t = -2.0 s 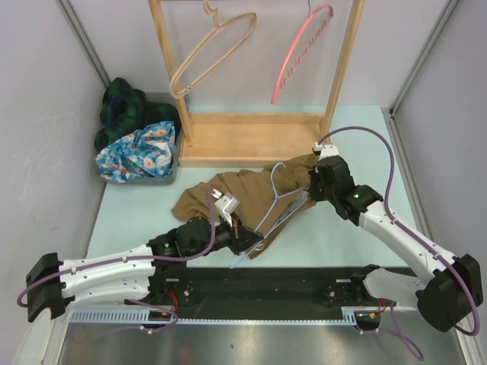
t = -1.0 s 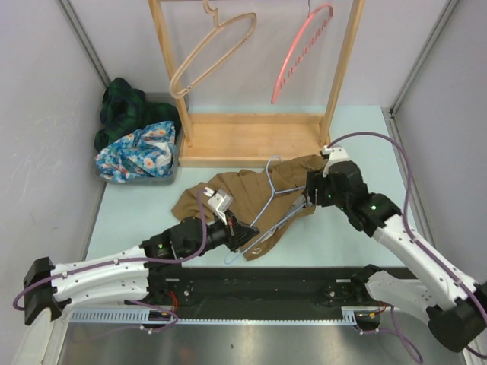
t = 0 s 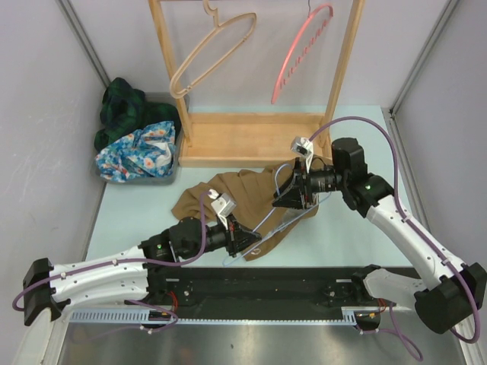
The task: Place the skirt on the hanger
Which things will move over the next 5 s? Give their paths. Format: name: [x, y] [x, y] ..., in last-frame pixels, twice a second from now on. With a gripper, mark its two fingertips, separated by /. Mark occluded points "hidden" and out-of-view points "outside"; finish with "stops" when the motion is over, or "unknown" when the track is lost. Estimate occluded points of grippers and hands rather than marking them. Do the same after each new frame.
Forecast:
brown skirt: [250, 202] [250, 202] [251, 204] [251, 205] [251, 205] [251, 204] [250, 201] [253, 194] [256, 193] [255, 198] [253, 200]
light blue wire hanger: [277, 214] [279, 217] [285, 209] [290, 199] [292, 194] [293, 194] [287, 198] [281, 198] [277, 199] [274, 207] [274, 213]
robot's left gripper: [261, 236]/[261, 236] [260, 238]/[260, 238] [247, 215]/[263, 229] [229, 217]/[251, 228] [233, 246]/[256, 259] [237, 243]/[237, 243] [221, 220]/[221, 220] [213, 200]/[213, 200] [220, 174]/[220, 174] [223, 212]/[223, 212] [214, 230]/[225, 232]
robot's right gripper: [272, 204]/[273, 196] [270, 206]/[270, 203] [270, 200]/[270, 199] [281, 176]/[281, 176] [290, 171]/[290, 171] [290, 171]/[290, 171] [285, 172]/[285, 172] [271, 179]/[271, 179] [265, 165]/[265, 165] [262, 186]/[262, 186] [268, 195]/[268, 195]

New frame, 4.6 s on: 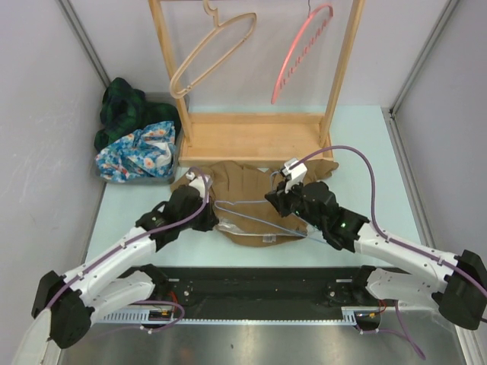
light blue wire hanger: [274, 214] [275, 213] [275, 212] [275, 212] [275, 212] [275, 212] [275, 212] [275, 213] [275, 212] [274, 211] [274, 201]
robot's left gripper: [218, 220]/[218, 220] [217, 227]/[225, 229] [231, 241]/[235, 243] [229, 239]/[235, 241] [229, 236]/[236, 239] [229, 234]/[235, 236] [230, 233]/[234, 235] [231, 232]/[231, 232] [220, 221]/[220, 221] [224, 228]/[224, 228] [221, 204]/[221, 204]
robot's right gripper: [267, 195]/[267, 194] [267, 195]/[267, 195] [265, 191]/[266, 191] [266, 191]/[266, 191] [267, 191]/[267, 191] [267, 191]/[267, 191] [267, 191]/[267, 191] [267, 192]/[267, 192] [267, 191]/[267, 191] [266, 187]/[266, 187] [269, 182]/[270, 182]

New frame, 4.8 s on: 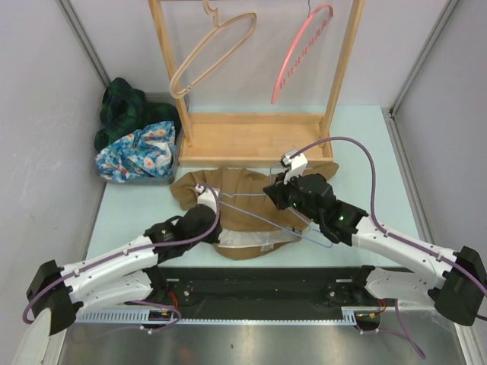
brown skirt: [253, 206] [250, 197] [246, 188] [245, 185] [245, 186] [247, 188] [248, 190] [248, 192] [251, 193] [253, 194] [255, 196]
light blue wire hanger: [274, 211] [274, 188] [274, 166] [279, 162] [282, 169] [284, 173] [286, 180] [289, 190] [287, 192] [284, 200] [285, 206]
robot's left gripper: [221, 228]/[221, 228] [221, 184]/[221, 184] [227, 155]/[227, 155] [230, 149]/[230, 149] [230, 153]/[230, 153] [230, 161]/[230, 161] [228, 162]/[228, 162] [219, 148]/[232, 149] [229, 173]/[245, 177] [227, 182]/[236, 183] [226, 192]/[226, 192]
robot's right gripper: [266, 187]/[267, 187] [272, 169]/[272, 169] [268, 142]/[268, 142] [278, 124]/[278, 124] [276, 150]/[276, 150] [284, 149]/[284, 149] [286, 157]/[287, 157] [283, 168]/[283, 168] [276, 173]/[276, 173] [272, 179]/[272, 179] [277, 189]/[277, 188]

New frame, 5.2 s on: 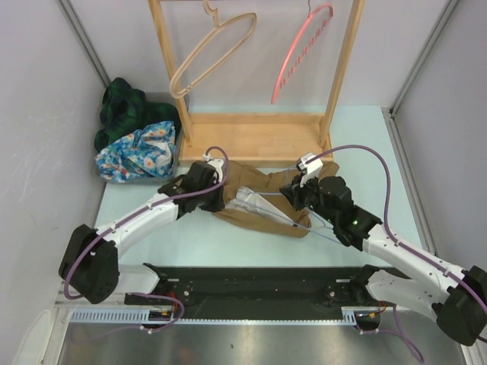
light blue wire hanger: [286, 208] [284, 213] [273, 216] [265, 226] [264, 224] [266, 215] stops
robot's left gripper: [223, 205]/[223, 205] [216, 213]/[216, 213] [198, 210]/[202, 210] [198, 212]/[202, 212] [221, 228]/[225, 229] [226, 222]/[229, 224] [221, 224]/[227, 228] [222, 229]/[227, 232] [221, 227]/[228, 231] [223, 227]/[226, 229] [223, 231]/[223, 231]
robot's right gripper: [282, 188]/[283, 188] [275, 195]/[275, 195] [264, 193]/[264, 193] [247, 209]/[248, 209] [248, 201]/[248, 201] [253, 195]/[253, 195] stops

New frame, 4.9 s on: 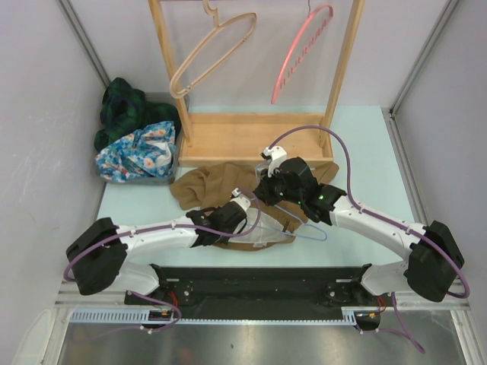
light blue wire hanger: [268, 211] [268, 211] [272, 211] [269, 211] [270, 211] [270, 211] [271, 210] [274, 209] [277, 209] stops
robot's left gripper: [223, 231]/[223, 231] [219, 218]/[219, 218] [213, 215]/[215, 216] [232, 231]/[238, 235] [223, 234]/[230, 239] [224, 236]/[225, 236] [225, 229]/[225, 229] [215, 218]/[215, 218] [211, 218]/[211, 218] [205, 219]/[205, 219] [204, 219]/[204, 219]
robot's right gripper: [255, 192]/[255, 192] [255, 192]/[255, 192] [257, 192]/[257, 192] [256, 195]/[257, 194] [258, 192]/[258, 192] [257, 192]/[258, 192] [258, 192]/[259, 192] [259, 191]/[259, 191] [264, 194]/[264, 194] stops

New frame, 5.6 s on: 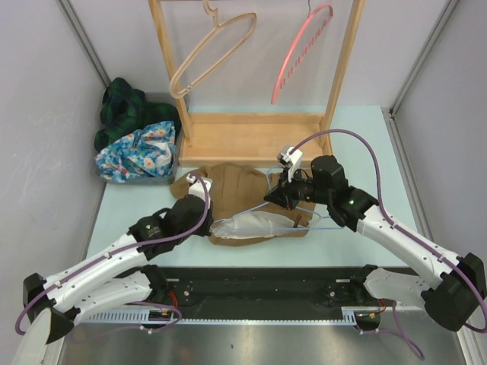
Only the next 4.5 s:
robot's left gripper: [212, 219]/[212, 219] [223, 227]/[232, 232] [224, 229]/[235, 236] [227, 226]/[235, 231] [229, 227]/[238, 233] [227, 223]/[234, 228] [230, 223]/[230, 223] [223, 214]/[223, 214] [212, 220]/[212, 220] [209, 220]/[209, 220]

